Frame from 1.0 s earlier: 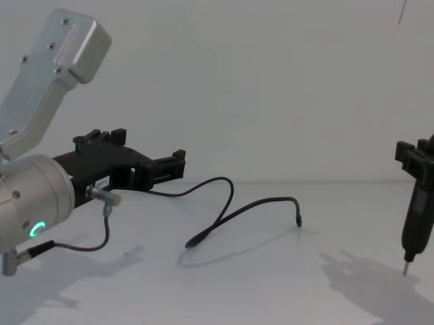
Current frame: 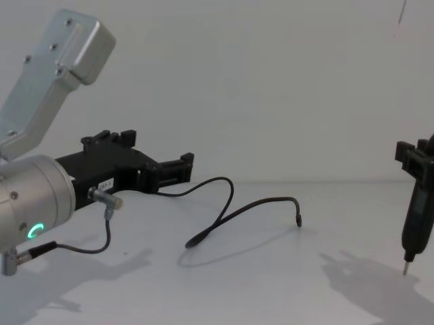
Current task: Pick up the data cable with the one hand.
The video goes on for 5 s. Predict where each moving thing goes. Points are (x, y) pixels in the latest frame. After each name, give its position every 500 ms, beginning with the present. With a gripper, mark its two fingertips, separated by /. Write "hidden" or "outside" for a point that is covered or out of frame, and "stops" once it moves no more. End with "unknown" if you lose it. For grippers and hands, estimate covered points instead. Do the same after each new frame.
black data cable: (207, 207) (207, 207) (207, 207) (207, 207) (207, 207) (207, 207) (207, 207) (205, 204) (209, 195) (197, 196) (194, 211)
left gripper: (189, 160)/(130, 137) (222, 179)/(168, 150) (267, 207)/(216, 171) (300, 224)/(249, 186) (300, 226)/(250, 188) (291, 226)/(250, 194) (279, 220)/(255, 201) (267, 213)/(259, 206) (267, 194)/(262, 186) (224, 189)/(221, 181) (218, 209)/(215, 200)

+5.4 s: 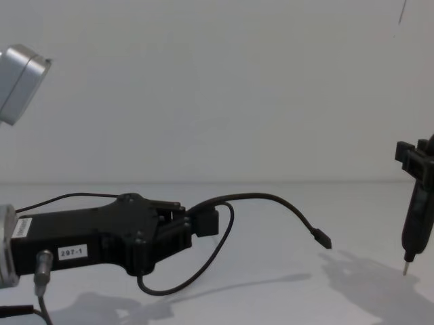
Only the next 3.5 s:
black voltage tester pen: (420, 205) (418, 204) (413, 198) (408, 193) (402, 188) (392, 185) (388, 179) (390, 174)
right gripper: (402, 152)/(424, 147) (402, 148)/(424, 145) (400, 142)/(421, 142) (398, 135)/(419, 138) (395, 130)/(415, 135) (387, 128)/(407, 130) (384, 124)/(404, 125) (387, 119)/(406, 120)

